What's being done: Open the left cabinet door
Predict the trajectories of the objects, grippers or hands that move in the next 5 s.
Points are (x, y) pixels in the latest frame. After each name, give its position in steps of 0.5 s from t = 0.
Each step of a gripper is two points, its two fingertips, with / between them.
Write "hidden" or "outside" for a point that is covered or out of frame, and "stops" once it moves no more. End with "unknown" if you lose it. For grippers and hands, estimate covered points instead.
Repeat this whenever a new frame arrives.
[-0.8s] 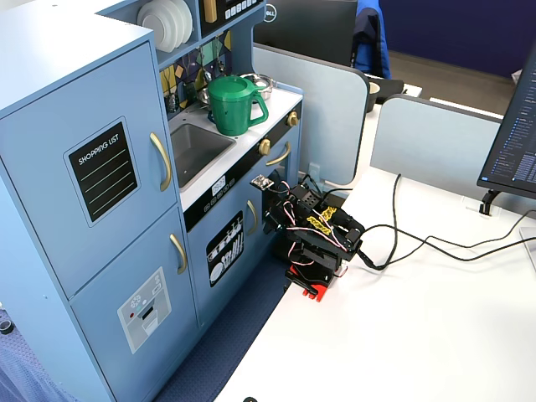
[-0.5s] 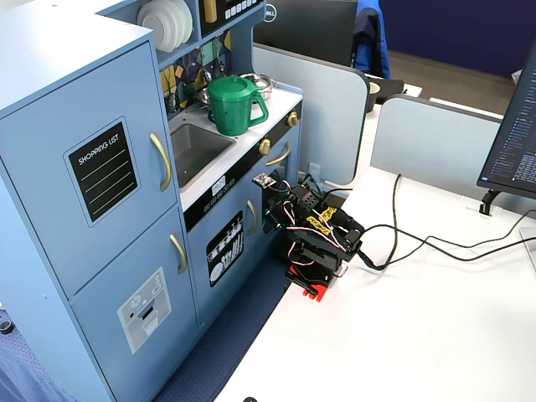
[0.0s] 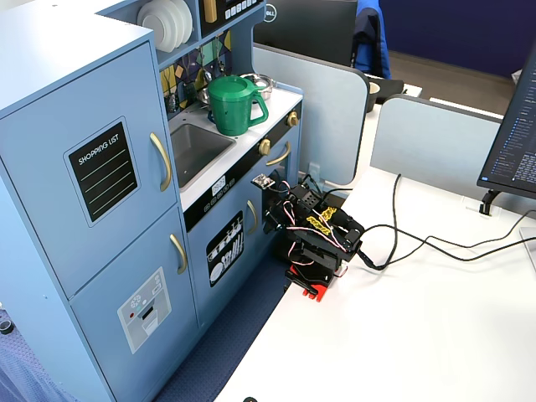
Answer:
blue cabinet door with shopping list: (100, 166) (100, 166) (100, 166) (100, 166) (100, 166) (103, 168) (111, 172) (116, 175) (116, 175) (117, 176) (123, 185)
black robot gripper: (265, 232)/(266, 234) (243, 208)/(244, 212) (222, 183)/(221, 191) (200, 167)/(199, 180) (181, 164)/(181, 183) (172, 168)/(173, 188) (170, 183)/(174, 205) (193, 182)/(197, 202) (206, 166)/(206, 182) (199, 168)/(199, 186) (199, 190)/(203, 212)

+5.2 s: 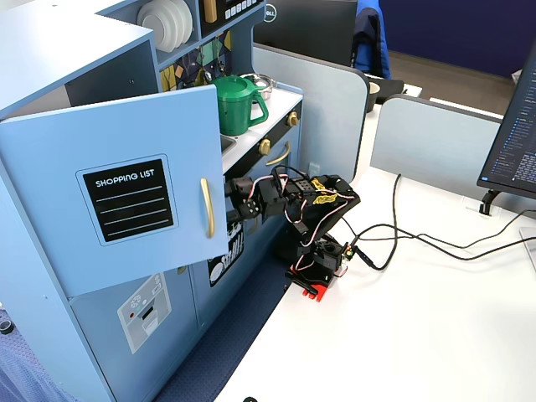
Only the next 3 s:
black robot gripper: (204, 201)/(209, 224) (208, 215)/(214, 237) (210, 206)/(215, 223) (234, 217)/(239, 223) (257, 235)/(261, 239) (259, 235)/(261, 238) (258, 232)/(260, 234)

